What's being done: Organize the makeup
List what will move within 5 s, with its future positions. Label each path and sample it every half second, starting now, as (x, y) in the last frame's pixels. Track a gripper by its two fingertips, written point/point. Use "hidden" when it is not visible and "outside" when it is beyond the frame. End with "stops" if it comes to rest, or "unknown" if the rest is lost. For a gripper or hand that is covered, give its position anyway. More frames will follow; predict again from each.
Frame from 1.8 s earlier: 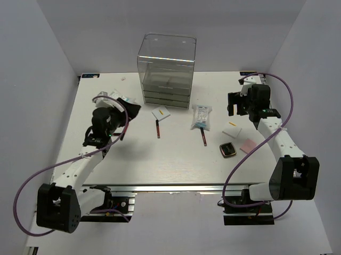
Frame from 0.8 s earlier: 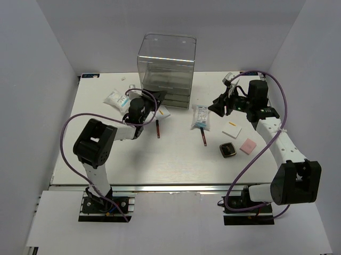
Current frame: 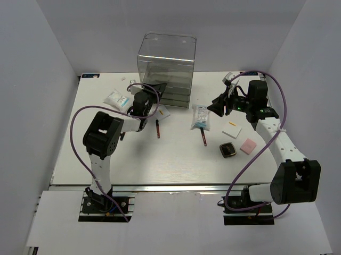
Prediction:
white and blue cotton pad packet: (118, 100) (118, 100) (118, 100) (118, 100) (118, 100) (118, 100) (120, 102) (122, 103) (121, 104) (125, 102) (148, 93)
robot's left gripper: (163, 87)/(165, 83) (163, 85)/(163, 85) (160, 84)/(160, 84) (159, 82)/(159, 82) (159, 78)/(159, 78) (159, 77)/(160, 73) (135, 94)/(139, 85) (119, 106)/(126, 97) (115, 106)/(119, 101) (119, 108)/(119, 108) (148, 99)/(148, 99)
robot's right gripper: (207, 107)/(212, 101) (206, 108)/(211, 101) (195, 99)/(201, 94) (183, 82)/(190, 80) (181, 79)/(187, 77) (180, 76)/(181, 76) (179, 74)/(179, 73) (180, 72)/(180, 72) stops

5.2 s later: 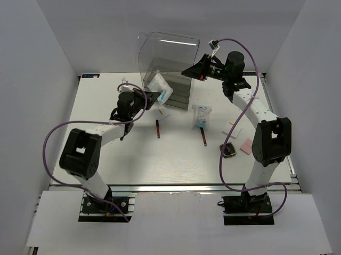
clear acrylic makeup organizer with lid and drawers: (168, 70) (169, 70) (169, 70) (169, 70) (169, 70) (170, 70) (170, 70) (170, 70) (170, 70) (170, 70) (177, 69)
white and blue cotton pad packet: (160, 88) (171, 78) (172, 79) (172, 79) (172, 79) (172, 79) (173, 79) (173, 79) (173, 79) (173, 80) (179, 77)
white and blue cotton pad packet: (201, 117) (201, 117) (201, 117) (201, 117) (201, 117) (202, 117) (203, 116) (199, 113) (160, 103) (160, 79) (171, 72)
dark red lip gloss tube with black cap: (204, 137) (204, 137) (204, 137) (204, 137) (204, 137) (204, 137) (204, 136) (202, 138) (198, 139) (193, 141) (189, 143)
robot's left gripper: (159, 93)/(159, 93) (165, 76)/(166, 69) (164, 83)/(164, 83) (173, 117)/(180, 114) (188, 117)/(197, 116) (194, 116)/(202, 117) (200, 116)/(200, 116) (195, 114)/(196, 114) (162, 109)/(163, 108) (157, 81)/(158, 81) (163, 73)/(167, 67)

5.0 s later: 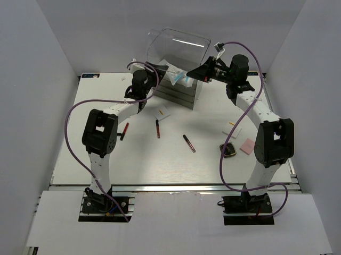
dark red lip gloss tube with black cap: (189, 143) (184, 146) (179, 149) (175, 152) (170, 155) (164, 159) (159, 163) (155, 166) hidden (145, 176) (152, 172)
robot's left gripper: (163, 73)/(167, 66) (160, 79)/(160, 79) (169, 77)/(169, 77) (177, 73)/(177, 73) (171, 88)/(174, 85) (160, 102)/(162, 99) (167, 101)/(169, 96) (150, 90)/(154, 86) (110, 94)/(115, 88) (107, 105)/(113, 99) (109, 107)/(115, 101)
robot's right gripper: (187, 73)/(187, 73) (187, 73)/(187, 73) (187, 74)/(187, 74) (187, 74)/(187, 74) (187, 74)/(187, 74) (187, 85)/(196, 86) (201, 107)/(204, 105) (180, 167)/(180, 167) (142, 182)/(142, 182) (133, 174)/(133, 174) (142, 167)/(142, 167)

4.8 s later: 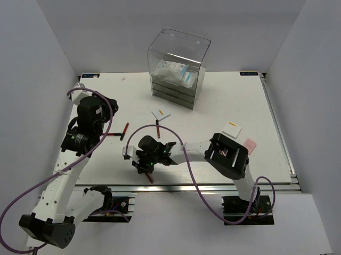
dark red lip gloss tube with black cap: (147, 175) (159, 167) (170, 163) (179, 158) (186, 156) (192, 154) (196, 153) (197, 152) (198, 152) (194, 148) (181, 125)
robot's left gripper: (108, 106)/(114, 100) (114, 105)/(121, 99) (146, 102)/(150, 96) (165, 86)/(166, 82) (169, 89)/(170, 85) (173, 88)/(173, 87) (169, 96)/(169, 96) (160, 99)/(165, 91) (119, 114)/(134, 105) (106, 120)/(122, 114) (115, 121)/(130, 120)
robot's right gripper: (139, 172)/(139, 172) (147, 164)/(147, 163) (178, 121)/(183, 108) (198, 106)/(199, 103) (200, 104)/(202, 101) (199, 105)/(201, 103) (197, 115)/(205, 106) (192, 145)/(203, 136) (195, 155)/(200, 151) (197, 151)/(197, 151) (171, 100)/(172, 98)

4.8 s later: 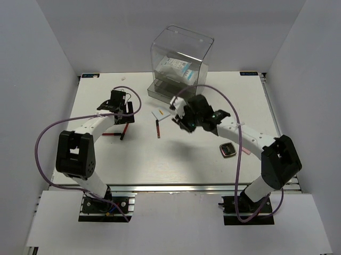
dark red lip gloss tube with black cap: (181, 125) hidden hidden (175, 98) (173, 102) (173, 102) (173, 102) hidden hidden hidden hidden
red lip gloss tube with black cap: (125, 131) (125, 131) (125, 131) (127, 131) (136, 124) (160, 106) (175, 90) (174, 91) (174, 95) (174, 95) hidden
orange-red lip gloss tube with black cap: (158, 129) (158, 129) (158, 129) (158, 129) (158, 129) (158, 129) (158, 129) (158, 129) (158, 129) (159, 129) (165, 116)
robot's left gripper: (113, 122)/(129, 121) (116, 120)/(130, 119) (120, 123)/(129, 123) (127, 127)/(130, 126) (135, 121)/(136, 120) (161, 85)/(161, 84) (166, 87)/(169, 78) (119, 91)/(126, 83) (100, 130)/(111, 117) (104, 145)/(113, 130) (115, 150)/(121, 135)
robot's right gripper: (181, 127)/(182, 126) (171, 93)/(172, 92) (173, 98)/(179, 88) (182, 90)/(191, 80) (190, 99)/(202, 88) (194, 110)/(203, 100) (190, 116)/(199, 105) (161, 137)/(170, 132) (157, 131)/(164, 128) (157, 129)/(158, 128) (160, 112)/(160, 110)

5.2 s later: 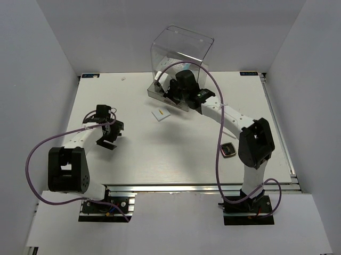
red lip gloss tube with black cap: hidden hidden hidden hidden (173, 98) (173, 98) (173, 98) (171, 90) (167, 89) (165, 93) (164, 95)
orange-red lip gloss tube with black cap: (172, 98) (175, 99) (179, 99) (180, 99) (180, 99) (184, 97) (188, 94) (185, 94) (181, 95) stops
red lip gloss tube with black cap: (111, 134) (111, 134) (111, 134) (134, 116) (157, 96) (164, 89) (169, 85) (171, 87) (172, 95) (172, 99) (172, 99)
robot's left gripper: (115, 145)/(121, 131) (114, 141)/(121, 127) (111, 139)/(118, 127) (114, 132)/(115, 131) (155, 102)/(155, 101) (165, 92)/(169, 85) (167, 83)/(167, 83) (160, 99)/(160, 99) (159, 104)/(159, 104) (163, 107)/(163, 107) (167, 101)/(167, 101)
robot's right gripper: (166, 96)/(167, 94) (178, 99)/(182, 91) (177, 98)/(185, 87) (188, 102)/(197, 92) (211, 92)/(211, 92) (208, 98)/(210, 96) (207, 99)/(210, 96) (206, 100)/(209, 97) (206, 102)/(210, 99) (208, 104)/(211, 101) (208, 107)/(212, 104)

